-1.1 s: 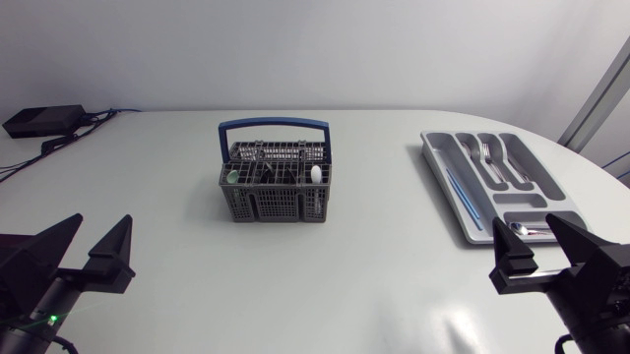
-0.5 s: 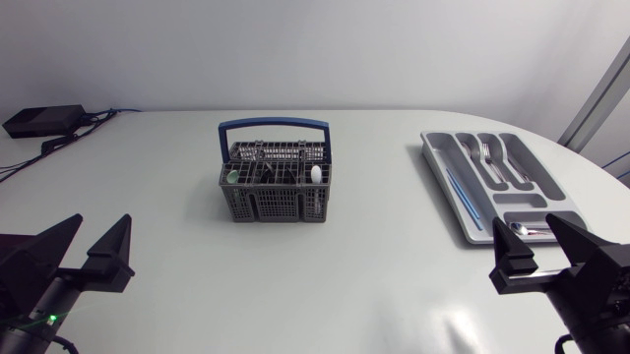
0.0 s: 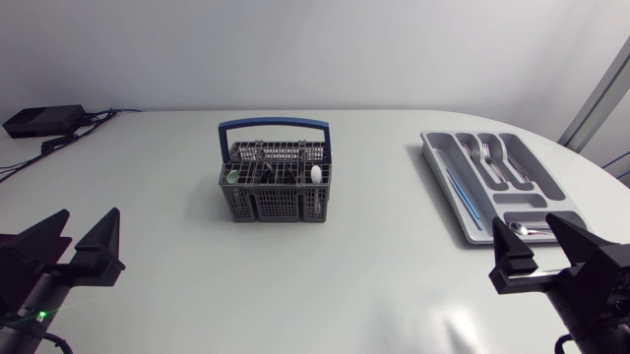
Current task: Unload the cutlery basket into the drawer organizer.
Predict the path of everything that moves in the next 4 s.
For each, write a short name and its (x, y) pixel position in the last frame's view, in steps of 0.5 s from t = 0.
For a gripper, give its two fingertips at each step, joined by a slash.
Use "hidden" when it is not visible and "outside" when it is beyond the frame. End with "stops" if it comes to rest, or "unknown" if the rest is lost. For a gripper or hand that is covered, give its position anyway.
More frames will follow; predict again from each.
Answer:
robot's left gripper: (74, 215)/(128, 215) (67, 193)/(122, 191) (83, 179)/(136, 173) (122, 160)/(172, 163) (148, 146)/(194, 159) (169, 133)/(211, 152) (180, 130)/(222, 150) (190, 135)/(232, 152) (208, 143)/(250, 158)
robot's right gripper: (491, 220)/(547, 217) (493, 200)/(550, 197) (477, 173)/(533, 170) (445, 164)/(498, 158) (412, 160)/(460, 150) (392, 165)/(435, 149) (373, 163)/(412, 143) (342, 164)/(381, 142) (326, 163)/(366, 137)

